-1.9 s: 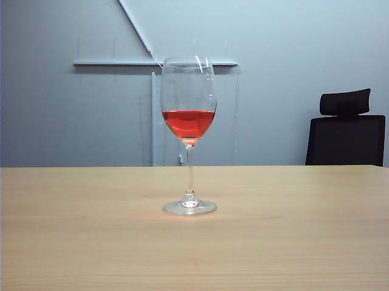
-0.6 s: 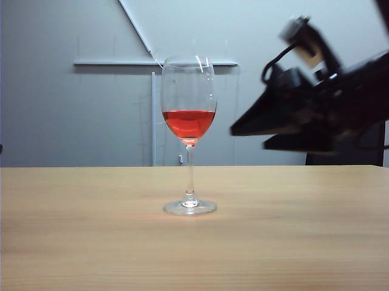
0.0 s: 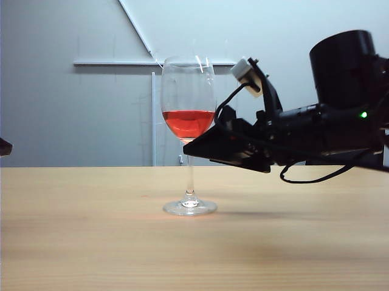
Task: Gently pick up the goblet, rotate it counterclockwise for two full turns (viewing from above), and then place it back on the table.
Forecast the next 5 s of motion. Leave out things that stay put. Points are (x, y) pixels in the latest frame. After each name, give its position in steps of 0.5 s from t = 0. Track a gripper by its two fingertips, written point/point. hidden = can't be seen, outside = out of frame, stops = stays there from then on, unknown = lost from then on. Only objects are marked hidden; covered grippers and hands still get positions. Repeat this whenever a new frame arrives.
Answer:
goblet with red liquid: (189, 135) (189, 135) (188, 135) (186, 135) (182, 135) (183, 132) (209, 112) (207, 106) (191, 87) (169, 77) (162, 67)
robot's left gripper: (12, 150)/(12, 150) (12, 150)/(12, 150) (12, 150)/(12, 150) (12, 150)/(12, 150) (12, 150)/(12, 150) (12, 150)/(12, 150) (12, 150)/(12, 150) (12, 142)/(12, 142) (12, 140)/(12, 140) (11, 132)/(11, 132) (11, 131)/(11, 131)
robot's right gripper: (186, 151)/(211, 158) (179, 155)/(204, 159) (162, 150)/(188, 152) (167, 157)/(183, 158) (167, 157)/(172, 157) (171, 155)/(173, 155) (199, 128)/(201, 129) (192, 123)/(194, 124) (179, 107)/(181, 108) (163, 103)/(165, 103) (155, 94)/(157, 94)

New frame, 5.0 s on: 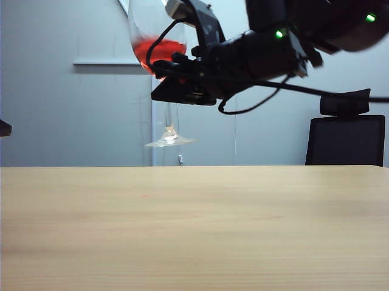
goblet with red liquid: (162, 67) (199, 85) (205, 111) (177, 98) (180, 90) (200, 81) (202, 110) (197, 124) (196, 130) (195, 134) (194, 135)
robot's left gripper: (11, 131)/(11, 131) (11, 131)/(11, 131) (11, 131)/(11, 131) (11, 130)/(11, 130) (10, 122)/(10, 122) (10, 121)/(10, 121) (10, 118)/(10, 118) (10, 118)/(10, 118) (10, 118)/(10, 118) (9, 117)/(9, 117) outside
robot's right gripper: (155, 94)/(157, 94) (183, 99)/(185, 100) (194, 132)/(196, 133) (171, 123)/(173, 123) (160, 119)/(162, 118) (186, 107)/(188, 108) (188, 139)/(190, 139) (186, 153)/(187, 153) (183, 153)/(187, 153) (179, 152)/(191, 152) (209, 158)/(237, 156)

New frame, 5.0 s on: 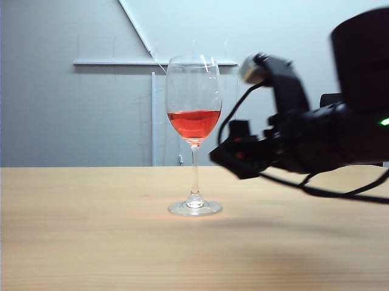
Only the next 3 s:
robot's right gripper: (210, 158)/(237, 156) (312, 85)/(313, 85) (358, 44)/(358, 44) outside outside outside outside

